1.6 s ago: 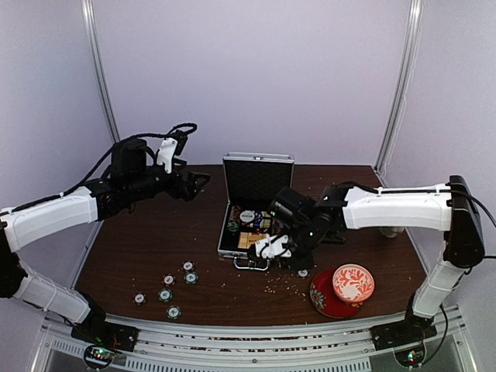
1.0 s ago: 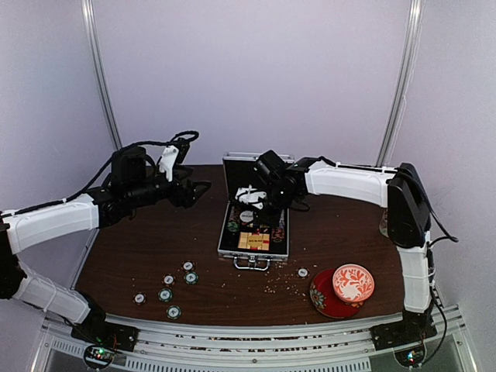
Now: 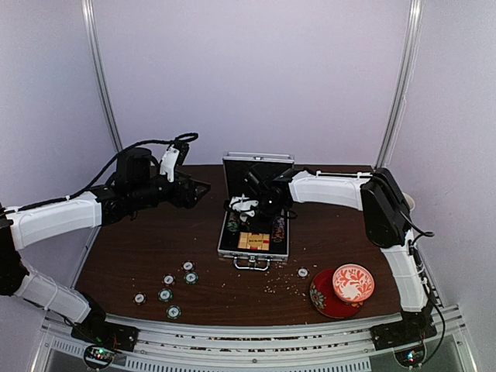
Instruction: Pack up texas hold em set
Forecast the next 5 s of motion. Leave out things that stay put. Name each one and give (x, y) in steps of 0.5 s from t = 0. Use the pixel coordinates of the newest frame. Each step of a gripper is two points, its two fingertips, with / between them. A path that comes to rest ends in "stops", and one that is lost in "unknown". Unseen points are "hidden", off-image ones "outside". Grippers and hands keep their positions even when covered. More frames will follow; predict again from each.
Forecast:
green poker chip stack: (191, 277) (191, 277) (191, 277) (191, 277) (191, 277) hidden hidden hidden hidden (176, 299) (174, 309)
left gripper: (205, 193)/(211, 185) (202, 197)/(209, 189) (196, 206)/(204, 199) (179, 247)/(193, 242) (189, 274)/(199, 269) (190, 283)/(201, 277) (191, 285)/(201, 280) (192, 285)/(201, 280) (193, 285)/(201, 281) (172, 303)/(183, 298) (168, 314)/(180, 309)
right gripper: (247, 230)/(250, 223) (261, 229)/(263, 221) (282, 236)/(283, 228) (299, 247)/(303, 239) (300, 242)/(305, 235) (300, 242)/(305, 235) (300, 243)/(305, 236) (300, 245)/(305, 238) stops

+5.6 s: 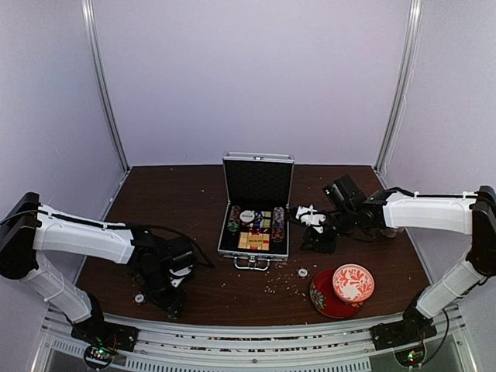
green poker chip stack: (174, 311) hidden hidden hidden hidden hidden hidden hidden hidden hidden (233, 229)
green poker chip stack: (174, 312) (174, 312) (174, 312) (178, 313) hidden hidden hidden hidden hidden hidden (232, 232)
left gripper: (169, 317)/(181, 312) (170, 318)/(181, 312) (171, 319)/(181, 312) (175, 319)/(185, 312) (200, 294)/(208, 287) (218, 265)/(225, 258) (226, 247)/(233, 240) (229, 244)/(236, 236) (230, 243)/(237, 235) (219, 245)/(227, 237) (198, 252)/(209, 243)

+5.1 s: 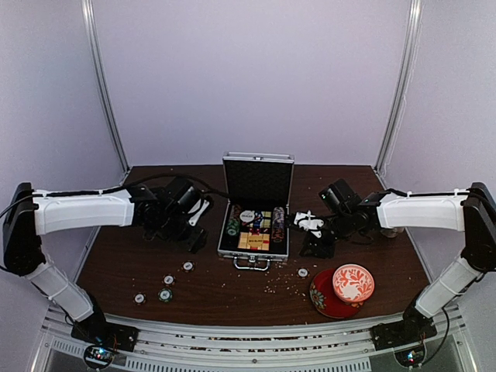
left gripper: (193, 253)/(205, 245) (169, 279)/(181, 274) (162, 293)/(174, 290) (161, 297)/(173, 293) (161, 299)/(172, 294) (162, 300)/(172, 296) (165, 297)/(175, 292) (194, 272)/(203, 266) (225, 246)/(233, 239) stops

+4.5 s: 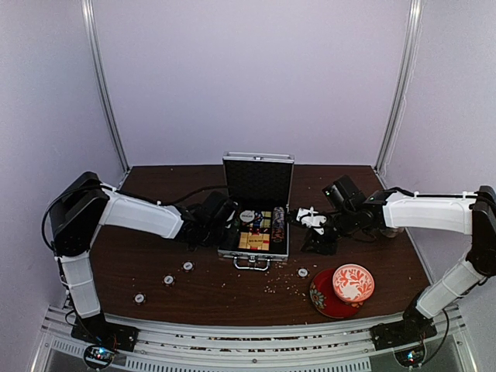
left gripper: (227, 245)/(234, 237) (227, 245)/(234, 237) (226, 245)/(234, 238) (226, 246)/(233, 238) (226, 245)/(234, 237) (226, 244)/(234, 237) (220, 244)/(229, 236) (203, 251)/(213, 243) (176, 280)/(186, 273) (168, 286)/(179, 280) (179, 278)/(190, 273)

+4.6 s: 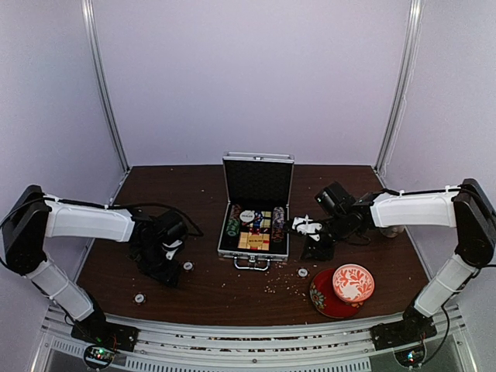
left gripper: (167, 287)/(178, 281) (184, 275)/(194, 270) (200, 264)/(210, 258) (227, 258)/(236, 252) (250, 259)/(259, 252) (266, 257)/(274, 249) (271, 253)/(280, 245) (271, 254)/(280, 245) (267, 252)/(278, 244) (263, 251)/(275, 242) (259, 249)/(271, 241)
right gripper: (300, 258)/(305, 251) (300, 258)/(305, 251) (301, 259)/(305, 252) (302, 255)/(306, 248) (307, 247)/(311, 240) stops

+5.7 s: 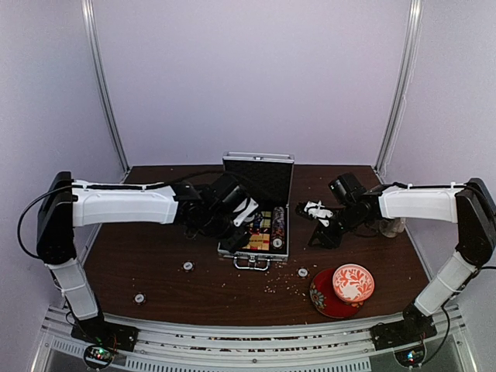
dark and white poker chip stack: (188, 267) (188, 267) hidden hidden (228, 292) (228, 292) (228, 292) hidden hidden (228, 294) (255, 297)
left gripper: (230, 253)/(244, 246) (184, 270)/(195, 265) (189, 274)/(199, 270) (211, 287)/(222, 283) (217, 285)/(227, 280) (195, 259)/(206, 252) (173, 233)/(184, 224) (168, 226)/(180, 217) stops
right gripper: (308, 245)/(313, 238) (308, 245)/(313, 238) (308, 245)/(313, 238) (308, 245)/(313, 238) (298, 252)/(302, 245) (270, 271)/(272, 262) (243, 290)/(242, 280) (233, 297)/(230, 287) (228, 300)/(225, 290) (227, 299)/(223, 291) (253, 302)/(250, 293)

